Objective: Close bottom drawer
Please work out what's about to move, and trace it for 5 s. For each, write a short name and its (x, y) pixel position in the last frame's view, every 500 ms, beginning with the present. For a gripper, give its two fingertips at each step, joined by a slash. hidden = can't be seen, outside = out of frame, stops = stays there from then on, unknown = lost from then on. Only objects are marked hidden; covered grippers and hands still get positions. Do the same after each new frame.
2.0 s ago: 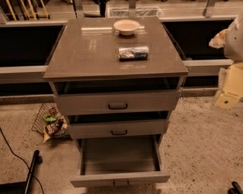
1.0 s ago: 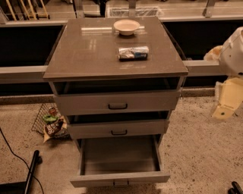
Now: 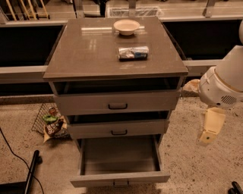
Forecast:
robot gripper: (183, 88)/(202, 145) (169, 103)/(189, 156) (155, 117)/(176, 168) (153, 119)/(174, 169) (148, 125)/(168, 174) (141, 131)/(159, 177) (137, 133)/(155, 178) (134, 138)/(152, 181) (129, 145)/(150, 184) (128, 150)/(148, 188) (127, 154)/(148, 191)

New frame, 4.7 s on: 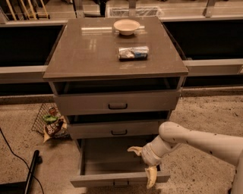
robot gripper: (128, 150)/(148, 188) (127, 155)/(147, 192) (128, 164)/(144, 192) (130, 174)/(139, 190) (133, 184)/(135, 188) (133, 185)/(135, 187) (137, 187)/(138, 188) (141, 188)/(143, 190) (143, 188)/(144, 189) (143, 186)/(144, 189) (141, 177)/(150, 192)

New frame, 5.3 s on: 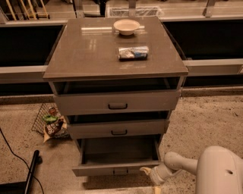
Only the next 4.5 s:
grey bottom drawer: (120, 156) (120, 156) (120, 156) (120, 155) (119, 153) (119, 150) (119, 150) (119, 150) (119, 148) (119, 147)
robot gripper: (140, 169)/(156, 192) (140, 171)/(154, 192) (140, 174)/(147, 186) (141, 173)/(142, 178) (140, 167)/(143, 180) (139, 160)/(144, 183) (138, 160)/(140, 174) (140, 160)/(141, 166) (140, 155)/(142, 167) (140, 150)/(143, 172)

